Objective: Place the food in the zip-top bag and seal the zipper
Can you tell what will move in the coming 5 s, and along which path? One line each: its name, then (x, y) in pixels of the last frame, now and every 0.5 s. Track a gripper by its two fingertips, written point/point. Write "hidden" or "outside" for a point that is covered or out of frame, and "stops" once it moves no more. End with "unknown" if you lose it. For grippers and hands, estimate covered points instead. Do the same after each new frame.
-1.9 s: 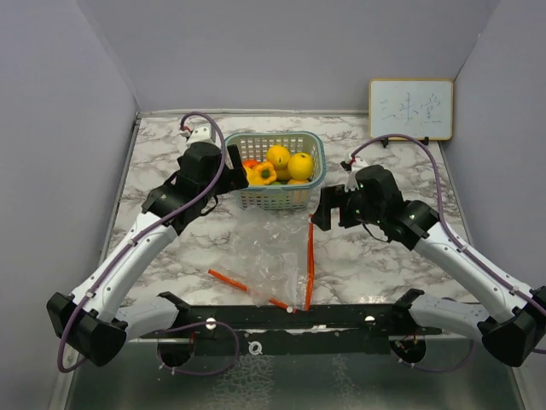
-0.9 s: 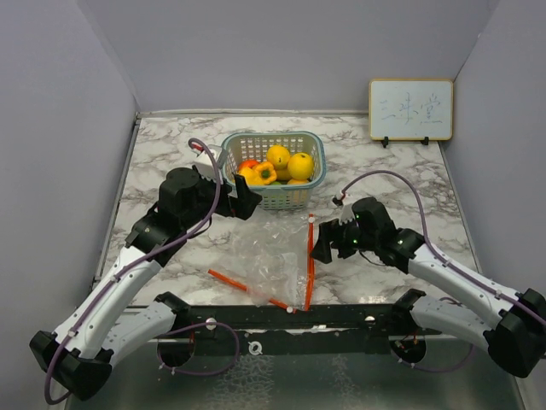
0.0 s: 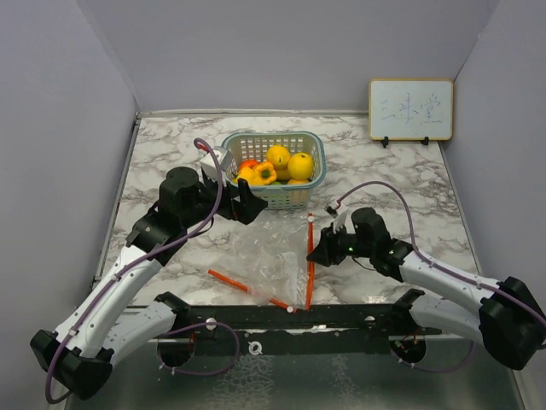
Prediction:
robot's left gripper: (243, 190)/(267, 202) (262, 205)/(276, 213) (279, 225)/(295, 232) (289, 224)/(299, 227) (292, 228)/(292, 229) (288, 229)/(288, 229) (288, 228)/(288, 228) (288, 228)/(288, 228) (287, 229)/(288, 229) (280, 231)/(290, 236) (282, 230)/(292, 233)
robot's right gripper: (307, 257)/(312, 254) (308, 237)/(308, 237) (304, 237)/(305, 236) (298, 243)/(299, 242) (301, 240)/(304, 237) (301, 248)/(305, 243) (298, 251)/(302, 246) (292, 247)/(296, 242) (293, 241)/(294, 241) (296, 235)/(297, 235) (294, 237)/(295, 236)

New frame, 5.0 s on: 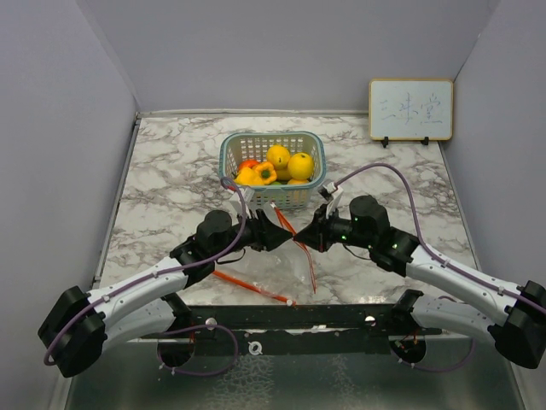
clear zip-top bag with orange zipper: (273, 253) (273, 252) (278, 245) (274, 243) (275, 242) (277, 234) (271, 235) (267, 234) (260, 245) (250, 245) (244, 245)
clear zip-top bag with orange zipper: (260, 266) (261, 265) (261, 264) (261, 264) (260, 264) (265, 261) (265, 261) (265, 261) (264, 261) (251, 261) (242, 261)
robot's left gripper: (283, 231)/(292, 233) (289, 228)/(289, 228) (272, 235)/(272, 235) (257, 246)/(257, 246) (271, 235)/(272, 235) (267, 231)/(280, 232) (269, 224)/(275, 223) (255, 228)/(255, 228) (240, 247)/(240, 247) (232, 234)/(232, 234) (232, 226)/(232, 226)
robot's right gripper: (294, 237)/(295, 236) (296, 236)/(297, 236) (319, 215)/(320, 215) (302, 216)/(309, 213) (287, 228)/(294, 222) (290, 217)/(291, 217) (283, 227)/(283, 226) (302, 213)/(303, 213) (269, 226)/(281, 215) (250, 178)/(272, 163) (276, 152)/(289, 148)

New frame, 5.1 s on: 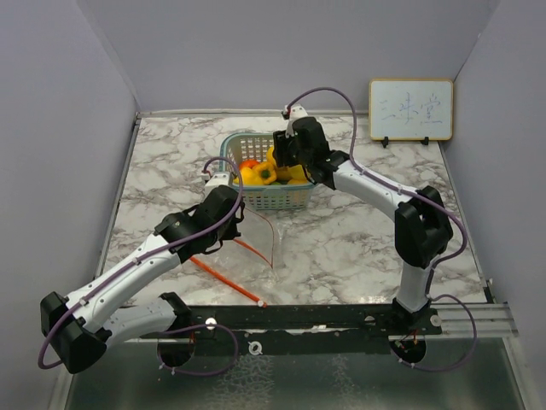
clear zip-top bag with orange zipper: (244, 245) (243, 243) (243, 244) (243, 245) (243, 247) (242, 250) (244, 253) (250, 251) (253, 251) (259, 253) (253, 257)
clear zip-top bag with orange zipper: (241, 261) (241, 261) (241, 261) (241, 261) (240, 263) (238, 269) (241, 284) stops
light blue plastic basket: (273, 169) (273, 169) (270, 168) (271, 168) (272, 171) (275, 179) (287, 191) stops
yellow pear: (278, 156) (278, 156) (276, 157) (276, 158) (279, 162) (285, 172) (293, 173) (284, 236) (274, 245) (290, 239) (285, 260)
yellow bell pepper: (249, 178) (249, 178) (248, 178) (248, 178) (249, 180) (251, 187) (264, 202) stops
orange-yellow bell pepper: (264, 173) (264, 173) (263, 172) (264, 172) (264, 175) (267, 182) (281, 192) stops
round yellow apple: (300, 167) (300, 167) (299, 167) (298, 167) (299, 170) (303, 179) (315, 190) stops
red-orange tomato: (249, 168) (249, 168) (248, 167) (248, 167) (249, 170) (252, 176) (258, 189) stops
robot's left gripper: (232, 225)/(233, 225) (233, 220)/(233, 220) (236, 221)/(236, 221) (237, 223)/(237, 223) (239, 222)/(239, 222) (240, 225)/(241, 225) (251, 224)/(251, 224) (260, 222)/(260, 222) (263, 228)/(263, 228) (266, 244)/(266, 244) (272, 240)/(272, 240)
robot's right gripper: (274, 154)/(286, 150) (271, 153)/(278, 151) (279, 161)/(280, 161) (268, 153)/(292, 145) (261, 160)/(287, 152) (272, 167)/(289, 162) (278, 169)/(295, 160) (273, 237)/(278, 220) (263, 244)/(269, 230) (280, 231)/(295, 221) (271, 254)/(288, 241)

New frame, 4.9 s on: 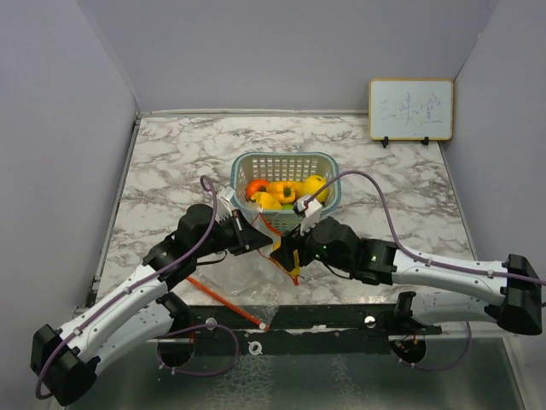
clear zip-top bag with orange zipper: (254, 256) (245, 261) (242, 263) (242, 263) (241, 263) (240, 259) (239, 261) (239, 261) (238, 261) (243, 252) (263, 258)
clear zip-top bag with orange zipper: (241, 284) (241, 286) (241, 286) (241, 286) (241, 286) (241, 283) (240, 284) (240, 284) (237, 286) (245, 279) (271, 279)
yellow pear: (286, 257) (276, 280) (273, 286) (269, 287) (264, 286) (265, 277) (266, 284) (265, 284) (265, 286) (262, 277) (269, 274)
robot's left gripper: (272, 240)/(272, 240) (266, 253)/(266, 253) (263, 257)/(263, 257) (263, 257)/(263, 257) (263, 257)/(263, 257) (262, 256)/(262, 256) (261, 260)/(261, 260) (261, 259)/(261, 259) (261, 258)/(261, 258) (255, 253)/(255, 253) (247, 261)/(247, 261)
robot's right gripper: (273, 252)/(289, 240) (260, 260)/(285, 241) (276, 263)/(298, 246) (277, 289)/(283, 279) (267, 286)/(275, 275) (267, 271)/(277, 263) (270, 265)/(284, 255) (268, 269)/(282, 259) (259, 266)/(271, 257) (267, 245)/(268, 245) (299, 245)/(300, 244)

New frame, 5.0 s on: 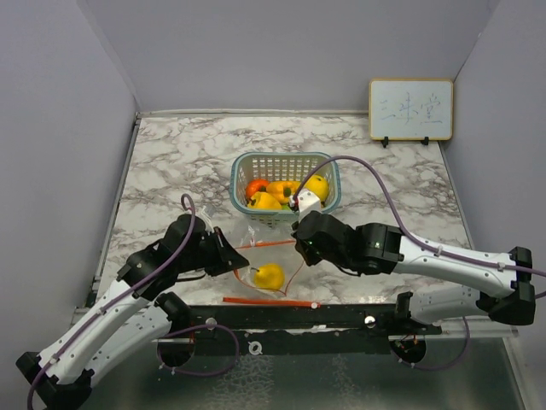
clear zip-top bag with orange zipper: (263, 259) (270, 243) (265, 245) (267, 252) (267, 252) (267, 254) (264, 256) (260, 258) (254, 258) (254, 262) (254, 265)
clear zip-top bag with orange zipper: (271, 279) (270, 282) (260, 287) (258, 287) (258, 287) (258, 287) (257, 287) (257, 287) (254, 288) stops
yellow pear: (269, 276) (276, 249) (259, 257) (273, 262) (269, 264) (270, 264) (268, 263) (265, 262) (252, 265) (251, 270) (250, 272)
yellow bell pepper: (265, 202) (265, 202) (265, 202) (265, 202) (265, 202) (265, 202) (265, 202) (265, 202) (270, 204) (278, 206) (281, 208)
robot's left gripper: (247, 261)/(247, 261) (251, 254)/(251, 254) (256, 244)/(256, 244) (250, 250)/(265, 247) (251, 243)/(257, 242) (253, 244)/(253, 244) (250, 252)/(250, 252) (245, 245)/(245, 245) stops
robot's right gripper: (298, 245)/(299, 244) (301, 228)/(302, 227) (285, 215)/(287, 214) (277, 219)/(278, 218) (278, 222)/(278, 221) (280, 225)/(281, 224) (303, 214)/(304, 213) (267, 211)/(291, 192) (259, 190)/(285, 178) (256, 198)/(263, 195) (272, 177)/(274, 176)

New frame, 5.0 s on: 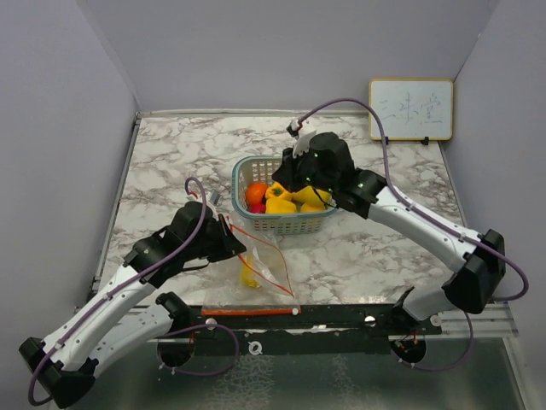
clear zip-top bag with orange zipper: (254, 265) (254, 265) (253, 267) (253, 267) (253, 267) (247, 266) (241, 265) (248, 267) (253, 269) stops
yellow pear: (250, 272) (249, 274) (247, 278) (248, 279) (248, 280) (244, 279) (240, 279) (244, 281) stops
yellow bell pepper: (281, 208) (285, 207) (287, 210) (290, 211) (290, 233) (285, 236) (279, 240) (278, 257) (276, 266) (275, 270) (277, 271)
robot's left gripper: (245, 248)/(245, 248) (246, 249)/(247, 249) (246, 250)/(247, 250) (247, 250)/(247, 250) (252, 248)/(252, 248) (253, 245)/(253, 245) (254, 248)/(254, 248) (262, 252)/(262, 252) (257, 258)/(257, 258) stops
robot's right gripper: (272, 177)/(274, 176) (264, 211)/(290, 199) (267, 217)/(287, 208) (269, 199)/(290, 188) (278, 262)/(278, 243) (260, 269)/(260, 252) (260, 247)/(274, 233) (254, 257)/(276, 239) (259, 244)/(284, 224) (280, 188)/(312, 180) (294, 188)/(324, 180)

